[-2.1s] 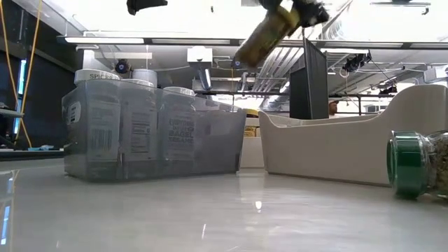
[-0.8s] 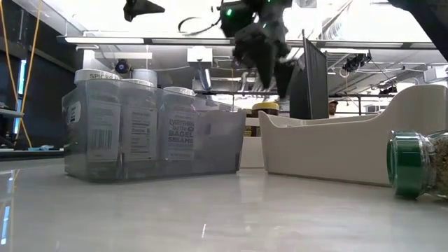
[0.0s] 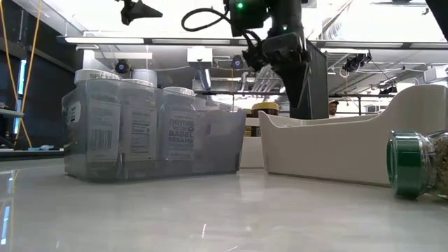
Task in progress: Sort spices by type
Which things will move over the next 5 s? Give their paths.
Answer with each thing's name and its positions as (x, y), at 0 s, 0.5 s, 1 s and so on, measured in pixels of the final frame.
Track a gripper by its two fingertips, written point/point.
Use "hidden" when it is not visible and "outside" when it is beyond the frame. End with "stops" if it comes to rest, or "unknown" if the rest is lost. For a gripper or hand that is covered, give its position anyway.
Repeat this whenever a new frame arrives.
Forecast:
yellow-lidded spice jar: (265, 133) (259, 133) (252, 132) (257, 133) (251, 134) (240, 133) (233, 133) (236, 134) hidden hidden hidden
robot's right gripper: (295, 108)/(295, 108) (273, 110)/(273, 110) (260, 110)/(260, 110) (274, 122)/(274, 122) (267, 135)/(267, 135) (251, 133)/(251, 133) (256, 134)/(256, 134) (245, 147)/(245, 147) (233, 141)/(233, 141) (233, 138)/(233, 138) (217, 127)/(217, 127)

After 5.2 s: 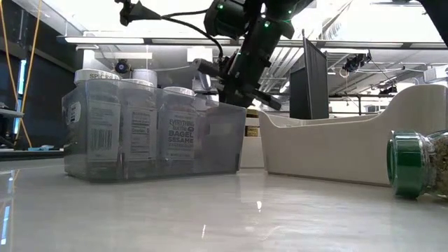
green-lidded jar of brownish herbs: (433, 165) (433, 165) (433, 165) (433, 165) (433, 165) (433, 165) (434, 166) (441, 77) (367, 12) (281, 5) (266, 2)
white plastic bin with handles: (360, 137) (360, 137) (360, 137) (360, 137) (360, 137) (360, 137) (353, 139) (349, 140) stops
robot's left gripper: (162, 18)/outside (162, 19)/outside (161, 22)/(166, 3) (163, 20)/outside (164, 14)/outside (169, 6)/outside (170, 5)/outside (171, 2)/outside outside outside outside
robot's right gripper: (218, 126)/(218, 126) (220, 123)/(220, 123) (274, 38)/(274, 38) outside outside outside outside outside outside/(342, 21) outside/(278, 19) outside/(255, 5)

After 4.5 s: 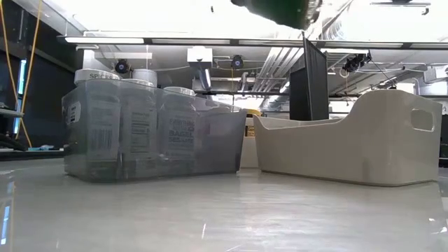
green-lidded jar of brownish herbs: (281, 5) (266, 2) (265, 1) (258, 1) hidden hidden hidden hidden (230, 46) (269, 69) (289, 98)
robot's left gripper: outside outside outside outside outside outside outside outside (211, 28)/(200, 27) (269, 63)/(265, 60) (271, 104)/(268, 101)
robot's right gripper: outside/(278, 19) outside/(255, 5) outside/(252, 8) outside/(247, 6) outside outside outside outside outside/(309, 10) outside/(362, 7) outside/(361, 9)

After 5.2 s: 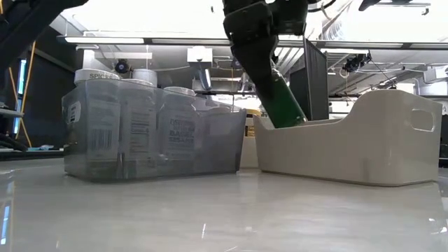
green-lidded jar of brownish herbs: (284, 107) (295, 115) (305, 124) (313, 130) (310, 130) (307, 130) (300, 130) (283, 130) (280, 130) stops
robot's left gripper: (270, 101)/(268, 98) (264, 114)/(263, 111) (274, 108)/(274, 100) (239, 18)/(238, 5) outside outside outside outside outside stops
robot's right gripper: outside/(360, 9) outside/(360, 10) outside/(358, 10) (352, 4)/(355, 24) (397, 94)/(397, 95) (355, 113)/(355, 113) (318, 125)/(318, 125) (298, 121)/(298, 121) (294, 122)/(294, 122) (287, 118)/(287, 118) (309, 68)/(309, 68)

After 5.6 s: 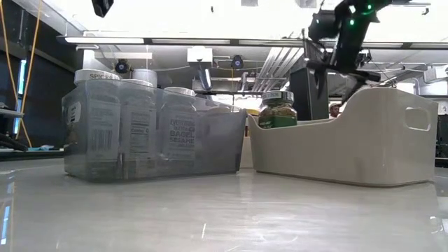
green-lidded jar of green herbs: hidden hidden hidden hidden (314, 89) (316, 74) (310, 112) (310, 130) (317, 132) (317, 132) (313, 132)
robot's right gripper: (316, 100)/(338, 105) (321, 117)/(350, 120) (326, 135)/(355, 135) (331, 139)/(347, 139) (294, 73)/(306, 80) (311, 65)/(324, 75) (297, 106)/(313, 112) (290, 113)/(315, 120) (285, 80)/(308, 91) (377, 76)/(378, 77) (341, 116)/(341, 116)

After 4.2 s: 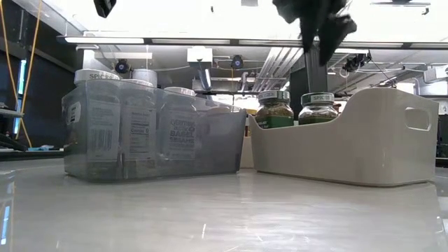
green-lidded jar of green herbs: (317, 132) (317, 132) (311, 132) (304, 132) (300, 132) stops
robot's right gripper: (305, 56)/(321, 67) (362, 101)/(362, 101) (331, 117)/(331, 117) (318, 117)/(318, 117) (319, 70)/(319, 70) (271, 37)/(271, 37) (272, 47)/(272, 47) (275, 51)/(275, 51) stops

